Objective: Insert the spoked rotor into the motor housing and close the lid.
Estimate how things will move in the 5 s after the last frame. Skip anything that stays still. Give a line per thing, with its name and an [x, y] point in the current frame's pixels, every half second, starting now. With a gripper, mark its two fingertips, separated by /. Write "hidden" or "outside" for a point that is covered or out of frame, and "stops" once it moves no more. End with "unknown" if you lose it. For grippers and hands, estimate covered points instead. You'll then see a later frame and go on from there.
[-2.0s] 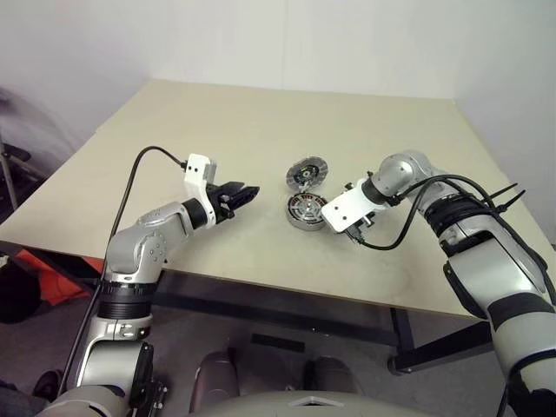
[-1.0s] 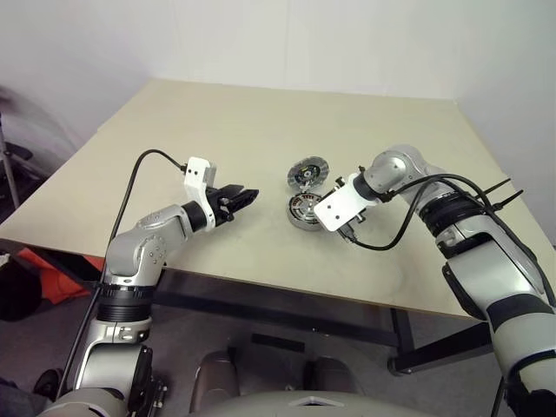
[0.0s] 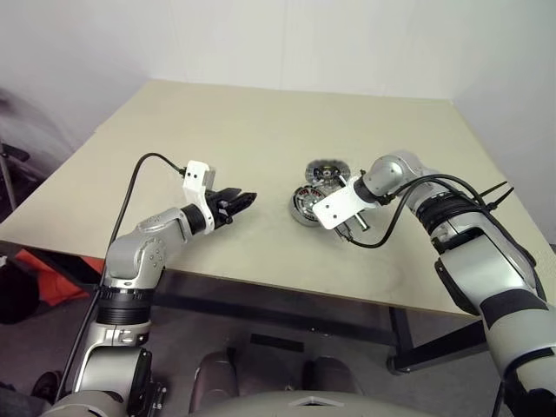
round metal motor housing: [310, 207] [310, 208] [305, 208] [301, 208] [297, 208] stops
round hinged metal lid: [328, 173] [331, 175] [331, 178] [332, 181] [330, 187] [327, 191] [323, 195] [323, 193] [320, 191] [312, 193] [295, 202]
spoked rotor: [312, 202] [311, 204] [306, 204] [301, 203] [297, 203] [295, 203] [293, 204] [295, 204] [295, 205] [295, 205] hidden
left gripper: [257, 194]/[242, 189] [257, 194]/[242, 189] [256, 196]/[240, 191] [254, 198]/[238, 193] [254, 198]/[238, 193] [254, 197]/[239, 193] [255, 196]/[239, 192] [253, 196]/[238, 191] [250, 195]/[236, 189] [247, 195]/[232, 189] [242, 193]/[228, 188]
right gripper: [321, 217]/[316, 208] [317, 219]/[314, 210] [306, 219]/[306, 211] [296, 218]/[297, 212] [280, 203]/[282, 198] [264, 181]/[266, 177] [248, 160]/[251, 156] [279, 157]/[284, 154] [306, 177]/[310, 173] [315, 190]/[319, 186] [292, 199]/[295, 195]

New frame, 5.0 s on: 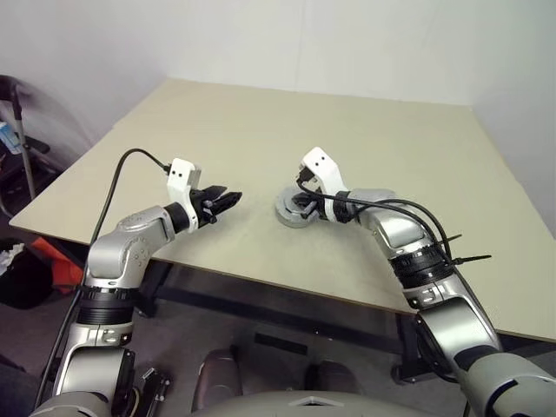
left gripper: [242, 193]/[228, 188] [239, 190]/[224, 185] [240, 187]/[225, 181] [241, 189]/[226, 183] [238, 195]/[223, 188] [230, 213]/[215, 205] [231, 213]/[216, 205] [232, 213]/[218, 205] [235, 210]/[220, 203] [235, 209]/[221, 203] [264, 188]/[259, 189]
right gripper: [292, 199]/[295, 195] [282, 201]/[287, 196] [276, 199]/[286, 191] [274, 204]/[292, 189] [273, 209]/[295, 191] [275, 204]/[295, 190] [275, 204]/[295, 190] [276, 205]/[295, 191] [278, 208]/[296, 193] stops

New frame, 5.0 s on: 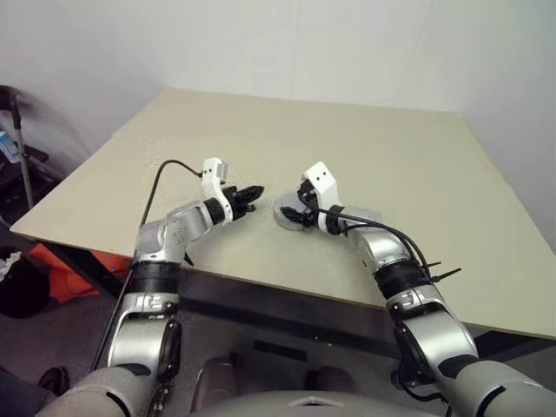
round metal motor housing: [294, 212] [295, 213] [298, 213] [302, 215] [303, 216] [303, 216] [295, 215] [294, 210] [294, 207] [294, 204] [288, 175]
round hinged metal lid: [294, 208] [295, 208] [298, 208] [302, 209] [303, 209] [303, 209] [295, 208] [294, 205] [294, 203] [294, 200] [288, 171]
left gripper: [264, 188]/[259, 189] [277, 199]/[272, 200] [286, 206]/[281, 208] [289, 205]/[284, 208] [290, 205]/[286, 208] [290, 208]/[285, 211] [283, 208]/[278, 211] [277, 206]/[274, 209] [279, 207]/[274, 210] [280, 207]/[275, 211] [252, 201]/[248, 205]
right gripper: [280, 208]/[298, 193] [281, 209]/[299, 193] [284, 210]/[303, 193] [291, 207]/[313, 192] [311, 199]/[334, 195] [323, 208]/[339, 222] [296, 205]/[311, 222] [277, 203]/[293, 224] [278, 201]/[292, 221] [279, 199]/[291, 217] [273, 170]/[281, 185]

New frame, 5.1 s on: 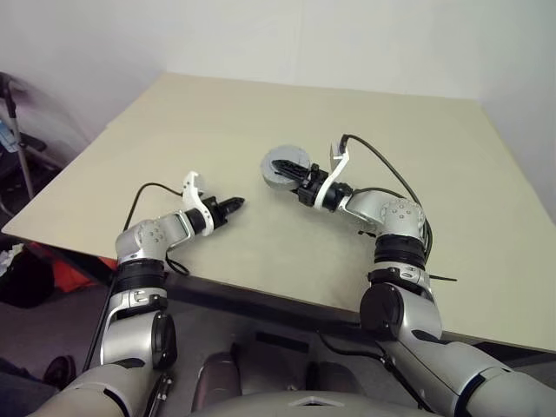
round metal motor housing: [286, 169] [282, 173] [275, 194] [268, 205] [269, 203] [269, 200] [271, 196] [272, 195] [267, 199] [258, 194] [218, 182]
round hinged metal lid: [286, 164] [282, 169] [275, 192] [268, 204] [269, 202] [269, 199] [271, 194] [272, 193] [267, 198] [258, 192] [218, 178]
left gripper: [245, 200]/[241, 203] [222, 171]/[217, 177] [246, 167]/[240, 186] [270, 173]/[261, 193] [272, 187]/[264, 198] [268, 186]/[261, 196] [269, 181]/[262, 192] [268, 179]/[262, 191] [263, 184]/[258, 195] [251, 179]/[248, 191] [208, 170]/[210, 183]
right gripper: [271, 162]/[278, 177] [267, 168]/[274, 182] [259, 194]/[267, 203] [253, 207]/[263, 213] [253, 204]/[263, 211] [255, 201]/[264, 208] [257, 197]/[266, 205] [258, 195]/[267, 204] [255, 200]/[265, 210] [259, 198]/[272, 212] [267, 194]/[279, 206]

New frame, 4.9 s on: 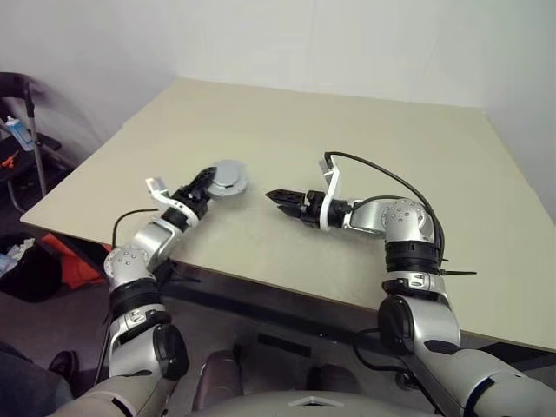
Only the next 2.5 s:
round metal motor housing: [225, 180] [188, 190] [184, 195] [185, 196] stops
round hinged metal lid: [225, 176] [188, 185] [184, 189] [184, 191] stops
left gripper: [216, 168]/[217, 182] [175, 177]/[182, 191] [171, 176]/[178, 193] [202, 189]/[198, 197] [232, 201]/[218, 200] [261, 208]/[238, 197]
right gripper: [265, 195]/[277, 206] [274, 193]/[285, 207] [275, 193]/[286, 207] [289, 202]/[301, 207] [302, 210]/[317, 208] [316, 220]/[332, 209]

